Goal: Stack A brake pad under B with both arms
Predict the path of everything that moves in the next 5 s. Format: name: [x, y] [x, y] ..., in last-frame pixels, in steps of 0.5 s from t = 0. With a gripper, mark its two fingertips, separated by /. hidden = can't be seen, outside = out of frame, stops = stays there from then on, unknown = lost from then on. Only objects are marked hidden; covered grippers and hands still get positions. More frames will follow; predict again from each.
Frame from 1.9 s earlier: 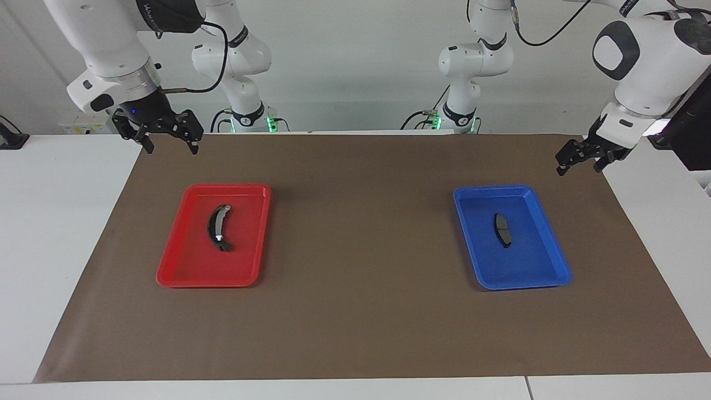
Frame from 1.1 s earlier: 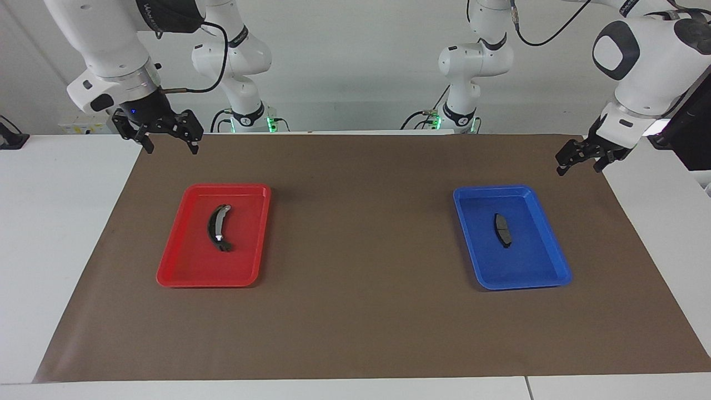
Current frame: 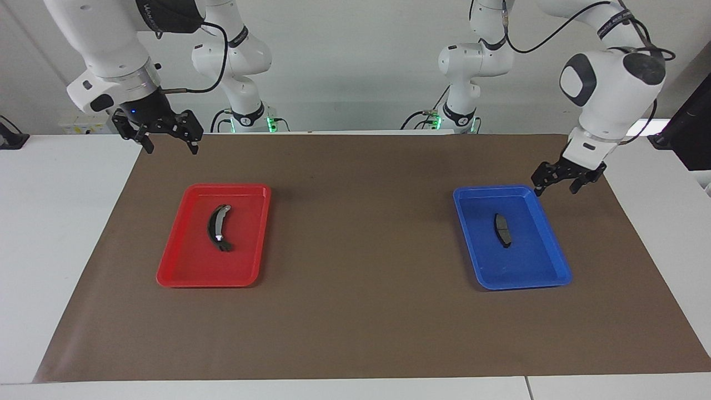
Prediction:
small flat dark brake pad: [502, 230] [502, 230] [502, 230] [503, 230] [503, 232] [448, 226] [391, 218] [372, 225] [366, 232] stops
curved black and grey brake shoe: [220, 228] [220, 228] [220, 228] [220, 228] [220, 228] [218, 228] [215, 229] [213, 230] [212, 230] [232, 227] [291, 217]
robot's left gripper: [539, 194]/[572, 191] [503, 229]/[532, 226] [495, 231]/[522, 228] [495, 231]/[517, 229] [502, 232]/[513, 231] [444, 228]/[457, 229] [382, 214]/[394, 214] [363, 226]/[375, 227] [355, 233]/[372, 234] [363, 235]/[392, 235] [447, 215]/[480, 218]
robot's right gripper: [152, 150]/[193, 151] [153, 155]/[193, 156] [183, 198]/[216, 197] [195, 220]/[226, 217] [198, 227]/[228, 225] [205, 229]/[226, 227] [207, 230]/[221, 228] [202, 231]/[216, 229] [202, 231]/[217, 229] [221, 224]/[236, 224] [281, 215]/[296, 215]

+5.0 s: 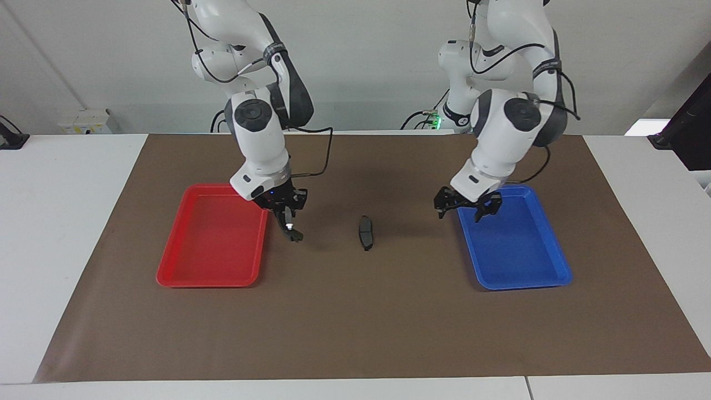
curved black and grey brake shoe: [288, 218] [337, 216] [361, 224] [363, 227] stops
robot's left gripper: [443, 217]/[475, 219] [525, 185]/[561, 190] [566, 160]/[605, 164] [569, 157]/[608, 161] stops
robot's right gripper: [278, 215]/[293, 215] [337, 213]/[351, 214] [352, 223]/[366, 224] [350, 227]/[364, 228] [350, 227]/[363, 227] [352, 227]/[365, 227] [353, 228]/[366, 228] [353, 228]/[366, 228] [352, 228]/[365, 228] [350, 229]/[363, 230] [348, 227]/[373, 227]

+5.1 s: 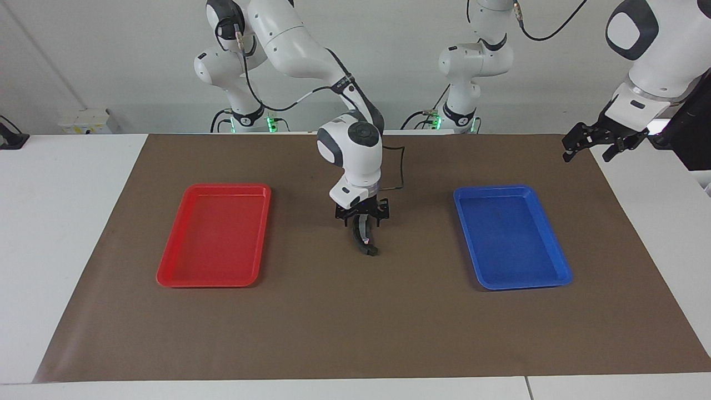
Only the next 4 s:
robot's right gripper: [347, 225]/[376, 226] [299, 230]/[332, 234] [206, 203]/[244, 209] [168, 154]/[205, 160] [147, 145]/[186, 151] [148, 146]/[187, 151] [147, 141]/[187, 145] stops

